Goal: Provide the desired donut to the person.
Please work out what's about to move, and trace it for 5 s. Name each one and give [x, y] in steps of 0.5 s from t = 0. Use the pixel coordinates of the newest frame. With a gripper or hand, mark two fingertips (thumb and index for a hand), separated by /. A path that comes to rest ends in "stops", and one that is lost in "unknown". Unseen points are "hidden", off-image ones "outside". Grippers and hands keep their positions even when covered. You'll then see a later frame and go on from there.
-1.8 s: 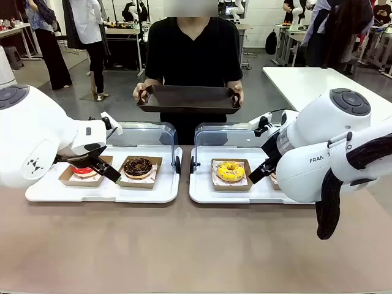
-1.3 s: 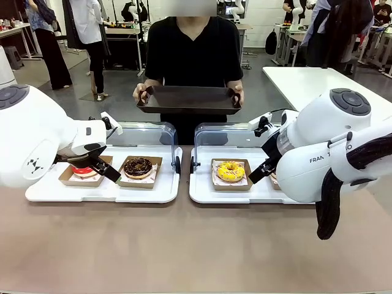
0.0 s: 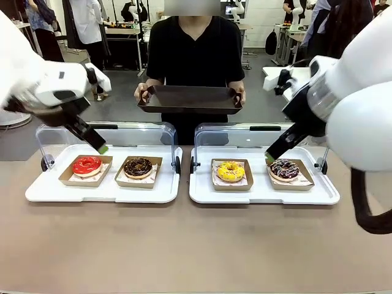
dark serving tray with handles: [190, 100] [190, 100] [189, 100] [189, 100] [189, 101] [190, 101] [189, 100] [188, 99] [188, 98] [184, 98] [181, 98]
hand on the left: [145, 98]/[141, 103] [145, 98]/[141, 103] [144, 99]/[140, 103] [144, 99]/[140, 104] [144, 100]/[140, 104] [144, 99]/[141, 104] [147, 94]/[143, 102] [149, 89]/[144, 100] [149, 89]/[143, 100] [147, 89]/[141, 100] [144, 89]/[138, 99]
hand on the right: [238, 98]/[241, 104] [238, 98]/[241, 104] [238, 98]/[241, 105] [238, 99]/[241, 105] [238, 99]/[241, 105] [237, 99]/[241, 106] [237, 95]/[241, 104] [237, 91]/[241, 102] [244, 81]/[244, 97] [236, 89]/[236, 107] [223, 101]/[225, 121]
robot's left gripper: [106, 152]/[85, 136] [100, 138]/[79, 122] [97, 134]/[77, 118] [63, 119]/[61, 108] [6, 108]/[17, 102] outside outside stops
robot's right gripper: [293, 139]/[269, 157] [302, 132]/[277, 150] [303, 132]/[280, 148] [320, 121]/[316, 130] [349, 118]/[360, 126] [382, 121]/outside [386, 121]/outside stops

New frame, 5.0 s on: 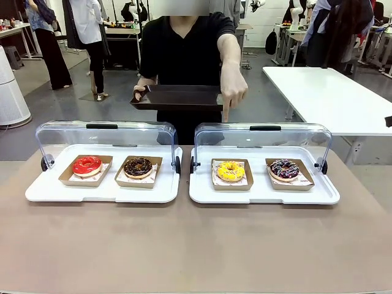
dark serving tray with handles: [181, 98] [177, 99] [175, 101] [179, 101] [182, 101] [184, 101] [185, 101] [187, 101] stops
robot's right gripper: [387, 123]/outside [387, 123]/outside [387, 123]/outside [362, 122]/[376, 131] [288, 132]/[297, 147] [259, 150]/[264, 169] [258, 152]/[263, 170] [258, 152]/[263, 170] [253, 159]/[257, 180] [246, 173]/[248, 194] [244, 172]/[246, 192]

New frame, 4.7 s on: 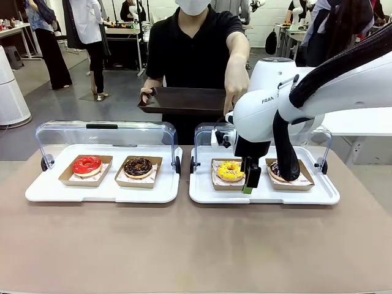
yellow donut in cardboard box: [232, 174] [232, 174] [232, 174] [232, 174] [232, 174] [232, 174] [232, 174] [232, 174] [231, 172] [224, 166] [221, 117]
hand on the right: [227, 99]/[225, 118] [228, 99]/[226, 118] [227, 98]/[225, 117] [226, 97]/[224, 116] [226, 97]/[224, 116] [225, 98]/[224, 117] [225, 98]/[224, 117] [225, 99]/[224, 118] [226, 97]/[225, 116] [226, 95]/[225, 114] [224, 83]/[224, 100]
robot's right gripper: [244, 173]/[246, 193] [245, 173]/[247, 193] [244, 173]/[245, 192] [246, 176]/[247, 195] [247, 176]/[248, 195] [246, 176]/[247, 194] [246, 185]/[246, 191] [246, 188]/[246, 190] [246, 189]/[246, 189] [241, 176]/[241, 176] [240, 122]/[241, 122]

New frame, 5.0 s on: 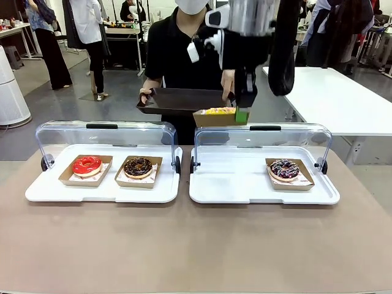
yellow donut in cardboard box: [221, 117] [214, 111] [215, 108] [215, 108] [215, 108] [210, 100] [205, 91] [208, 95] [213, 101] [216, 107] [217, 109]
dark serving tray with handles: [187, 103] [186, 104] [187, 104] [184, 105] [186, 111] stops
hand on the left: [151, 92]/[144, 103] [149, 92]/[143, 104] [150, 92]/[143, 104] [140, 92]/[132, 106] [138, 98]/[130, 113] stops
hand on the right: [224, 83]/[224, 100] [245, 79]/[246, 91] [236, 93]/[241, 103] [244, 94]/[246, 108] [244, 99]/[244, 115] stops
robot's right gripper: [240, 122]/[241, 122] [233, 114]/[233, 114] [233, 111]/[233, 111] [233, 111]/[233, 111] [233, 111]/[233, 111] [231, 107]/[231, 108] [222, 92]/[222, 92] [225, 99]/[225, 100] [229, 105]/[229, 105] [230, 107]/[232, 112] [229, 102]/[233, 113]

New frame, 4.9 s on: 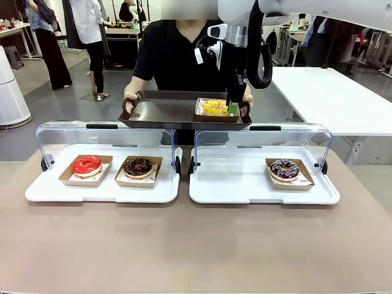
yellow donut in cardboard box: [217, 110] [215, 108] [213, 105] [209, 98] [210, 98] [211, 100] [213, 101] [214, 100] [214, 99] stops
dark serving tray with handles: [185, 110] [183, 109] [181, 108] [180, 101] [184, 100] stops
hand on the left: [137, 97]/[129, 112] [134, 96]/[127, 111] [132, 96]/[125, 110] [133, 90]/[127, 103] [141, 90]/[136, 101] [145, 90]/[140, 102] stops
hand on the right: [244, 99]/[243, 115] [243, 97]/[242, 112] [241, 96]/[240, 110] [234, 90]/[235, 104] [232, 91]/[234, 102] [233, 93]/[233, 105] [234, 94]/[234, 106] [235, 93]/[235, 105] [243, 85]/[246, 96] [252, 76]/[259, 86] [262, 67]/[272, 76]
robot's right gripper: [229, 101]/[233, 113] [229, 100]/[233, 113] [228, 97]/[233, 110] [283, 85]/[291, 102] [316, 117]/[324, 136] [316, 117]/[323, 137] [318, 115]/[325, 134] [353, 97]/[361, 115] outside outside outside

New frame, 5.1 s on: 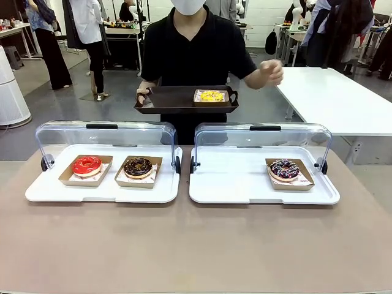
yellow donut in cardboard box: [211, 97] [208, 98] [204, 99] [203, 100] [203, 101] [205, 101] [209, 102] stops
dark serving tray with handles: [186, 100] [183, 100] [179, 101] [177, 102] [177, 103] [180, 103] [183, 104] stops
hand on the left: [148, 91]/[141, 103] [146, 92]/[139, 103] [143, 92]/[135, 104] [140, 93]/[133, 105] [139, 94]/[133, 106] [142, 94]/[135, 107] [146, 94]/[139, 106] stops
hand on the right: [264, 66]/[275, 73] [285, 93]/[293, 108] [290, 105]/[299, 122] [288, 104]/[297, 123] [287, 102]/[297, 122] [289, 101]/[298, 121] stops
robot's right gripper: outside outside outside outside outside outside [354, 143]/[375, 166] [336, 152]/[346, 174] [337, 149]/[347, 171] [331, 148]/[341, 171] [306, 166]/[312, 189]

